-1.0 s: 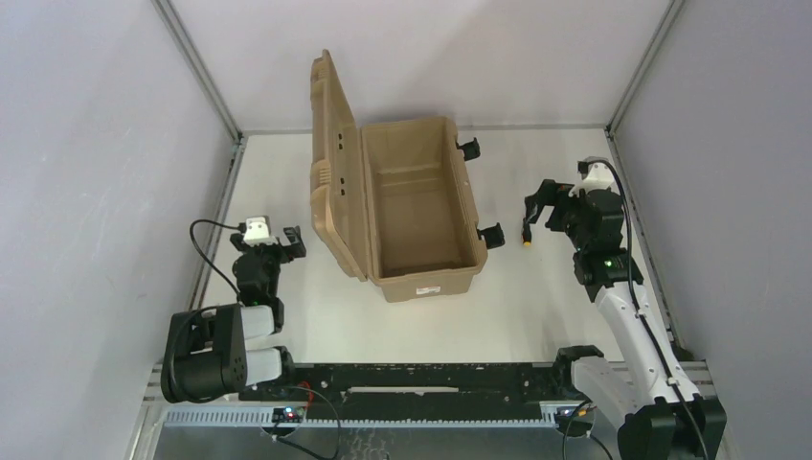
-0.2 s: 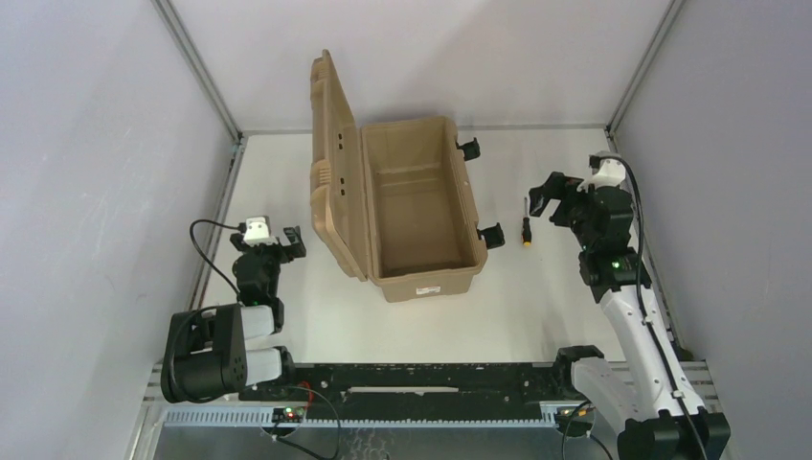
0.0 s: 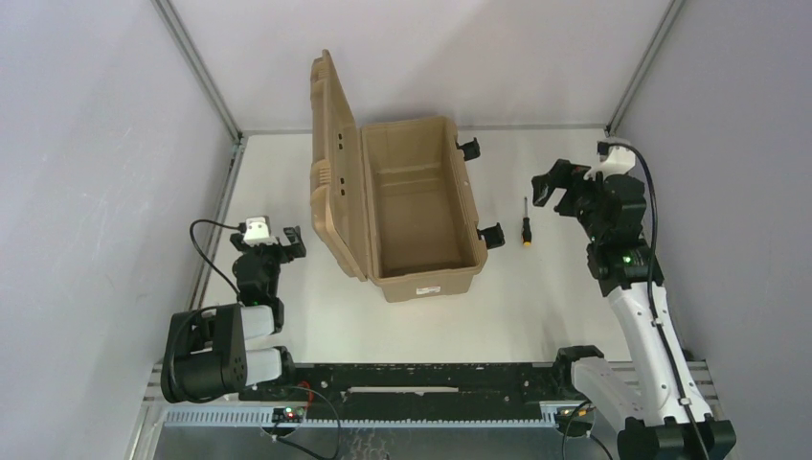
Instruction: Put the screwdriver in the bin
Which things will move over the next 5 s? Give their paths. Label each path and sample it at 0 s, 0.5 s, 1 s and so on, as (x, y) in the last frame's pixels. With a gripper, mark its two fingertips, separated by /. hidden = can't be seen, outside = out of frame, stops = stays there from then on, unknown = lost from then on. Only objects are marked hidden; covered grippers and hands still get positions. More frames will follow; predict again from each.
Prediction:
black and yellow screwdriver: (527, 222) (527, 222) (527, 222) (527, 222) (527, 222) (527, 222) (527, 222) (527, 220) (528, 214) (532, 191) (521, 166)
right gripper: (537, 203)/(561, 212) (535, 183)/(562, 191) (528, 179)/(556, 186) (521, 195)/(547, 197) (514, 210)/(542, 210) (517, 224)/(542, 226) (521, 231)/(537, 233) (523, 231)/(533, 232) (525, 226)/(535, 227) (527, 204)/(537, 207) (516, 184)/(526, 186)

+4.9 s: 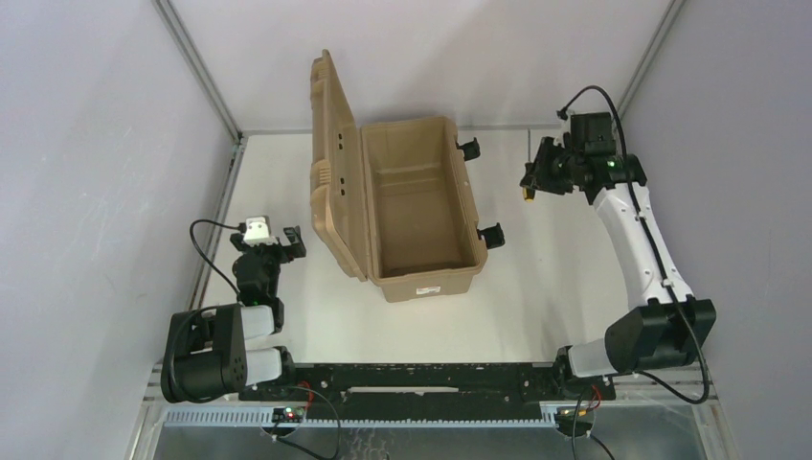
black and yellow screwdriver: (528, 166) (472, 159) (431, 186) (419, 210) (421, 221) stops
right gripper: (523, 184)/(533, 187) (470, 178)/(480, 179) (428, 202)/(440, 202) (416, 223)/(428, 222) (417, 233)/(429, 232) (417, 235)/(429, 233) (414, 232)/(430, 231) (404, 221)/(432, 220) (405, 197)/(433, 196) (441, 180)/(468, 182) (506, 188)/(531, 193)

